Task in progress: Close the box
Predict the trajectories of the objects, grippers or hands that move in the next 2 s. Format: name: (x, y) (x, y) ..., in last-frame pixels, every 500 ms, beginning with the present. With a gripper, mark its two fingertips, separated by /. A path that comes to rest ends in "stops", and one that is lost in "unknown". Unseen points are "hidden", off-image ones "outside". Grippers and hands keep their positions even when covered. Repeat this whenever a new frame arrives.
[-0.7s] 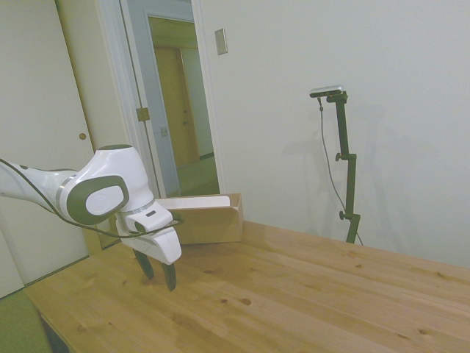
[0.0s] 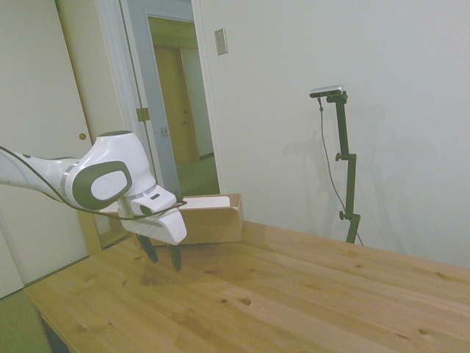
brown cardboard box: (180, 219) (180, 219) (181, 213) (182, 208) (183, 203)
gripper: (178, 266)/(157, 259) (187, 230)/(166, 228) (196, 193)/(175, 195) (198, 158)/(178, 162) (205, 153)/(185, 157)

